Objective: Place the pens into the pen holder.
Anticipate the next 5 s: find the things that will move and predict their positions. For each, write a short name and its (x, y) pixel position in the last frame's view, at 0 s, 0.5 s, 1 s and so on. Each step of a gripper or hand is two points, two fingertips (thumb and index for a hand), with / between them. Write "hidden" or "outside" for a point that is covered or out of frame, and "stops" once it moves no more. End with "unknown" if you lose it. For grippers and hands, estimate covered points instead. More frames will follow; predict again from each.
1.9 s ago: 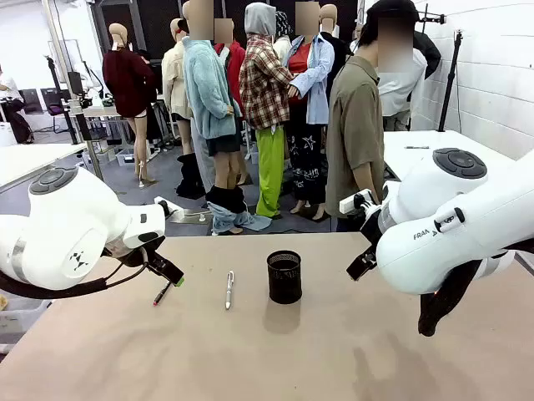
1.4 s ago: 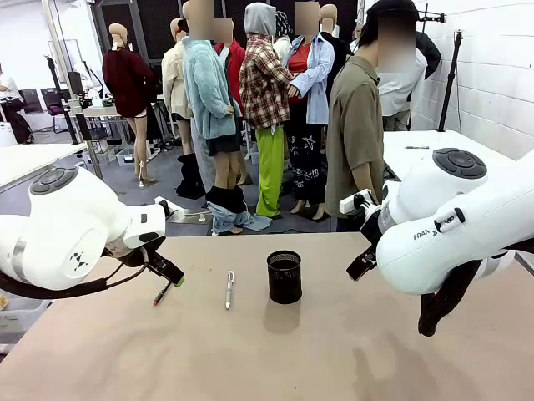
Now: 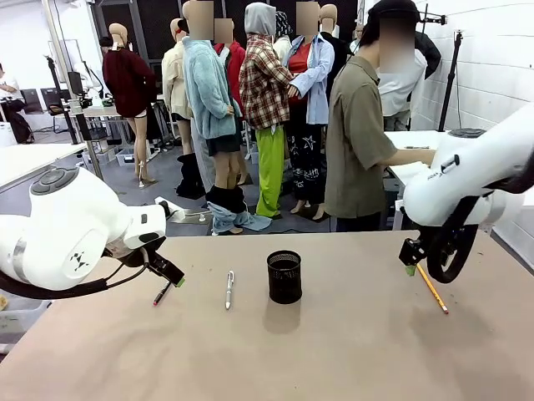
yellow pencil: (431, 286) (431, 286) (431, 286) (428, 287) (412, 280) (380, 262) (326, 227) (285, 220) (272, 218) (271, 230) (270, 246)
orange pencil: (416, 147) hidden hidden (404, 146) hidden hidden hidden hidden hidden (416, 148) (413, 147)
hand on the left: (446, 154)/(454, 159) (447, 152)/(455, 156) (447, 150)/(456, 153) (408, 138)/(407, 145) (404, 139)/(406, 146) (403, 141)/(406, 147) (405, 142)/(408, 148) (407, 142)/(409, 149) (409, 142)/(412, 149) (415, 142)/(415, 149) (418, 142)/(416, 150)
robot's right gripper: (442, 267)/(410, 274) (441, 275)/(409, 280) (437, 282)/(412, 286) (428, 283)/(419, 285) (418, 284)/(416, 285) (378, 260)/(377, 262) (316, 220)/(315, 221) (278, 214)/(278, 215) (269, 213)/(268, 214) (266, 223)/(266, 224) (268, 238)/(268, 239)

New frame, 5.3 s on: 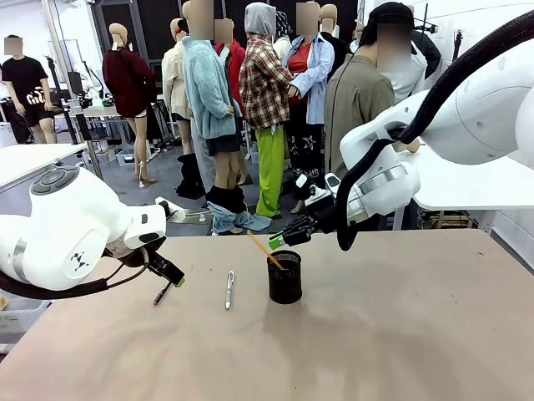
black marker with red end: (166, 287) (166, 287) (166, 287) (166, 287) (166, 287) (166, 287) (166, 287) (166, 287) (168, 285) (173, 273) (179, 261)
orange pencil: (411, 146) (404, 147) (397, 148) (390, 149) (359, 157) (329, 167) (318, 177) (315, 187) (306, 193) (300, 197) (294, 201)
black pen with blue end: (412, 146) (406, 147) (399, 148) (393, 149) (359, 157) (327, 169) (317, 179) (315, 189) (304, 194) (298, 198) (291, 201)
hand on the left: (418, 143)/(416, 150) (410, 145)/(409, 151) (402, 146)/(403, 153) (395, 148)/(397, 154) (363, 155)/(365, 161) (330, 165)/(331, 174) (324, 174)/(321, 183) (320, 186)/(319, 194) (310, 192)/(308, 200) (304, 196)/(302, 204) (298, 200)/(296, 208)
hand on the right: outside outside outside (391, 144)/(394, 150) (360, 151)/(362, 159) (330, 161)/(332, 170) (325, 173)/(323, 185) (323, 187)/(322, 198) (313, 193)/(310, 206) (308, 197)/(304, 210) (302, 201)/(298, 215)
robot's left gripper: (180, 283)/(156, 267) (181, 283)/(156, 267) (181, 283)/(156, 267) (181, 283)/(156, 267) (181, 281)/(156, 266) (179, 267)/(155, 260) (181, 282)/(157, 276) (181, 288)/(159, 282) (173, 287)/(162, 284) (164, 289)/(161, 288) (166, 275)/(163, 274)
robot's right gripper: (270, 242)/(270, 245) (305, 233)/(300, 242) (385, 228)/(372, 238) (413, 244)/(397, 254) (410, 239)/(394, 250) stops

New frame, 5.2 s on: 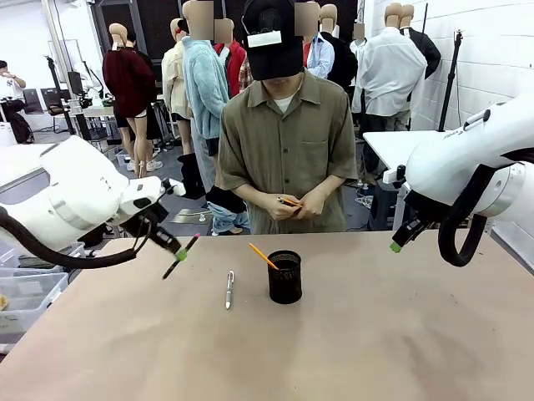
black marker with red end: (181, 256) (206, 241) (231, 226) (194, 225) (194, 216) (194, 208) (194, 200) (254, 192) (263, 195) (275, 207) (286, 225)
orange pencil: (291, 203) (292, 206) (292, 208) (286, 203) (286, 226) (287, 249) (287, 272) stops
black pen with blue end: (289, 203) (288, 203) (288, 204) (282, 201) (283, 226) (284, 250) (285, 275) stops
hand on the left: (295, 201)/(294, 210) (294, 201)/(291, 210) (293, 201)/(289, 210) (289, 195)/(286, 208) (284, 202)/(281, 213) (279, 209)/(275, 218) (275, 216)/(270, 223) (246, 239)/(242, 248) (249, 240)/(244, 249) (252, 240)/(248, 250) (258, 240)/(254, 249)
hand on the right: (300, 203)/(295, 216) (333, 221)/(333, 233) (367, 239)/(370, 249) (360, 238)/(363, 248) (360, 238)/(362, 248) (359, 238)/(361, 248) (358, 237)/(360, 247) (349, 239)/(351, 249) (350, 240)/(353, 249) (353, 240)/(355, 249) (357, 239)/(360, 249)
robot's left gripper: (181, 259)/(178, 258) (209, 230)/(208, 228) (232, 227)/(232, 225) (188, 227)/(187, 225) (68, 238)/(68, 235) (98, 237)/(99, 233) (198, 201)/(198, 198) (258, 193)/(258, 191) (266, 197)/(266, 195) (278, 212)/(279, 210) (290, 225)/(291, 223)

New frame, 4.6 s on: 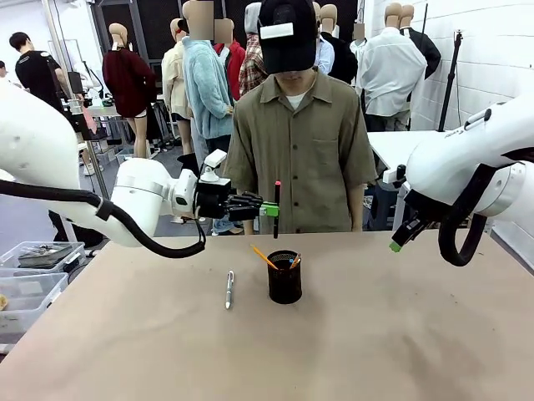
black marker with red end: (277, 210) (289, 229) (289, 238) (285, 243) (287, 270) stops
hand on the left: (253, 241)/(249, 250) (259, 240)/(255, 249) (263, 240)/(259, 249) stops
hand on the right: (353, 240)/(355, 249) (358, 239)/(361, 249) stops
robot's left gripper: (280, 213)/(281, 211) (292, 230)/(293, 228) (289, 241)/(290, 239) (288, 244)/(289, 242) (285, 241)/(290, 232) (259, 215)/(264, 200) (224, 200)/(218, 187) (207, 231)/(189, 223) (223, 244)/(201, 244) (227, 273)/(201, 265) (239, 279)/(212, 272)

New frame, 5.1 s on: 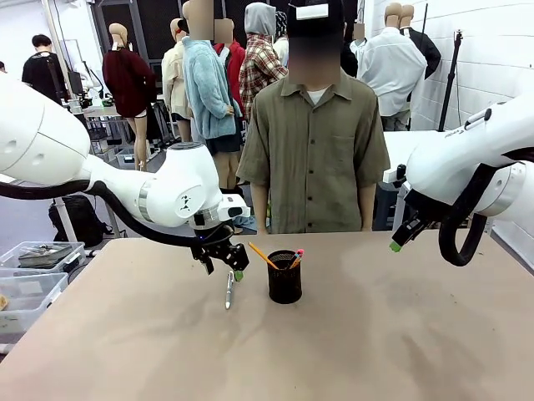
silver pen: (229, 290) (229, 290) (226, 290) (224, 290) (222, 288) (224, 273) (226, 238) (236, 227) (247, 218) (264, 212) (280, 218)
robot's left gripper: (240, 280)/(213, 273) (239, 288)/(212, 281) (239, 290)/(212, 282) (232, 289)/(219, 284) (228, 287)/(224, 286) (231, 270)/(228, 269) (234, 229)/(232, 228) (258, 196)/(256, 195) (252, 218)/(252, 216) (269, 211)/(269, 209) (284, 218)/(285, 216)

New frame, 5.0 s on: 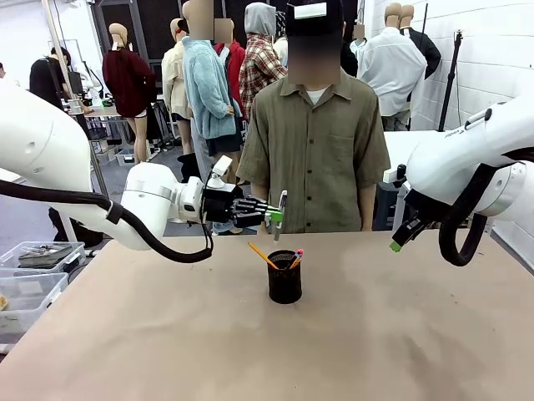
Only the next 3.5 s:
silver pen: (280, 218) (289, 231) (290, 241) (290, 253) (287, 262) stops
robot's left gripper: (284, 218)/(285, 216) (292, 230)/(293, 228) (294, 238)/(295, 235) (292, 241)/(295, 234) (283, 235)/(288, 222) (244, 212)/(245, 201) (187, 243)/(178, 237) (164, 255)/(143, 248)

